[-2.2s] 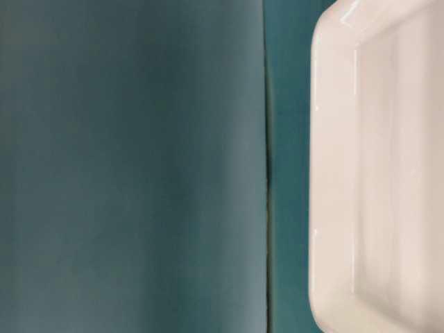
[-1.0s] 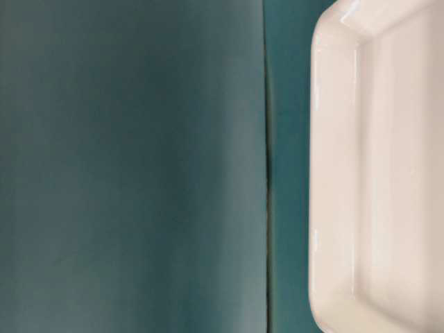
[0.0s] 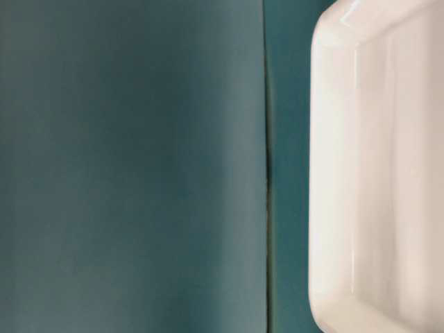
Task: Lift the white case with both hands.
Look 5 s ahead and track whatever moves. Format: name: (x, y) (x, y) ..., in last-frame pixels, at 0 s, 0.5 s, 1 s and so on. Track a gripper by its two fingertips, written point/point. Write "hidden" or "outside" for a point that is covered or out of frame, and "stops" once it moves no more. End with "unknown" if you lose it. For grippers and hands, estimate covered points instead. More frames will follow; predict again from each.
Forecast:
white plastic case: (395, 170) (395, 170) (395, 170) (395, 170) (395, 170) (395, 170) (395, 170) (395, 170) (395, 170) (394, 171) (378, 170)

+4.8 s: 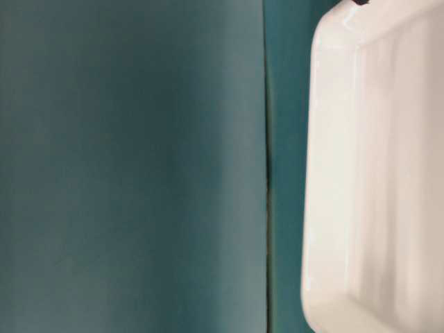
white plastic case: (391, 172) (340, 167) (259, 165) (179, 156) (83, 139) (42, 139) (22, 140) (55, 146) (87, 151) (185, 158) (274, 166)

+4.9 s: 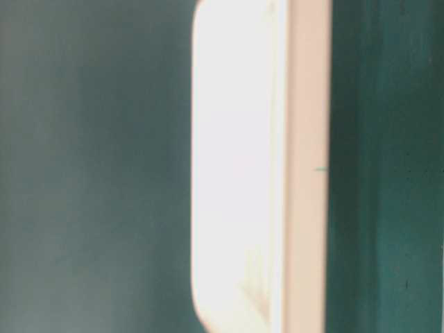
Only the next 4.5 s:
white plastic case: (260, 165) (326, 168) (343, 168) (360, 168) (375, 168) (382, 168) stops
right gripper: outside outside outside outside (340, 6)/(209, 1) (351, 7)/(221, 2) (352, 5)/(223, 1) outside outside outside

